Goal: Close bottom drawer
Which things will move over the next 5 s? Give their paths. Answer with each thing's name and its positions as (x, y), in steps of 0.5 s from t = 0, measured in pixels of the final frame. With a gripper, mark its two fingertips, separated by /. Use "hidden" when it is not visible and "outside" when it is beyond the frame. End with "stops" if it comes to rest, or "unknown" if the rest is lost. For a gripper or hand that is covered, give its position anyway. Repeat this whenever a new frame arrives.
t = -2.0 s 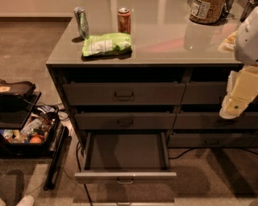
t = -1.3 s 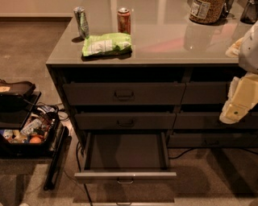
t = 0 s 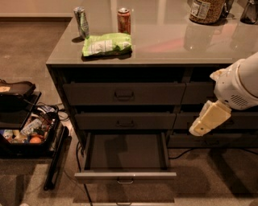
robot gripper: (192, 132)/(211, 76) (191, 136)/(211, 78) (186, 146)/(210, 85) (182, 148)/(204, 90) (177, 150)/(198, 95) (172, 152)/(190, 100) (162, 156)/(177, 106) (159, 154)/(176, 107) (155, 151)/(174, 110) (151, 148)/(172, 112) (149, 149)/(170, 113)

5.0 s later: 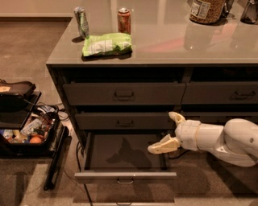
robot gripper: (149, 149)/(170, 113) (140, 156)/(163, 125) (137, 160)/(160, 130) (136, 160)/(159, 129) (133, 159)/(156, 129) (133, 174)/(155, 142) (132, 186)/(153, 153) (130, 184)/(152, 153) (129, 183)/(150, 153) (127, 179)/(151, 154) (125, 176)/(149, 158)

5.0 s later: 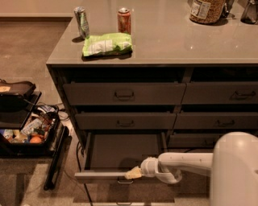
robot gripper: (125, 176)/(149, 158) (122, 178)/(146, 160) (120, 179)/(144, 160) (119, 179)/(141, 160) (118, 179)/(140, 159) (117, 179)/(139, 159) (117, 180)/(138, 158) (118, 181)/(137, 157) (120, 181)/(140, 158) stops

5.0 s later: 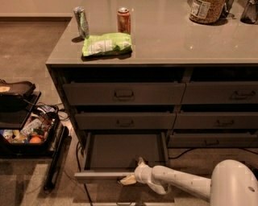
dark grey drawer with metal handle: (126, 156) (126, 156) (126, 156) (126, 156) (126, 154) (126, 153) (126, 151) stops
robot gripper: (121, 182)/(141, 158) (120, 182)/(140, 158) (119, 182)/(139, 158) (118, 181)/(138, 157) (116, 179)/(136, 155) (114, 177)/(134, 153) (114, 173)/(131, 154) (114, 173)/(128, 155) (114, 174)/(125, 158) (114, 173)/(127, 157) (114, 172)/(130, 153)

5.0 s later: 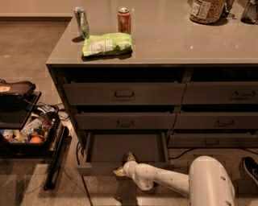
dark grey drawer with metal handle: (126, 151) (126, 150) (126, 149) (126, 148) (126, 148) (126, 147) (126, 145) (126, 143) (125, 138) stops
robot gripper: (114, 172)/(130, 153) (110, 168)/(129, 145) (107, 167)/(126, 143) (107, 167)/(125, 143) (107, 167)/(126, 143) (107, 166)/(126, 143) (106, 162)/(126, 140) (104, 156)/(124, 136) (105, 148)/(125, 130) (103, 149)/(122, 130) (106, 149)/(127, 131)

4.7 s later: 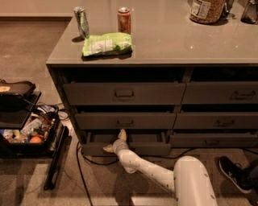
robot gripper: (104, 148)/(123, 130) (107, 149)/(129, 131) (107, 149)/(130, 132) (107, 151)/(131, 134) (109, 157)/(134, 142) (114, 152)/(129, 143) (121, 150)/(128, 146) (125, 149)/(129, 148) (125, 148)/(129, 147) (125, 145)/(129, 144) (125, 142)/(128, 141)

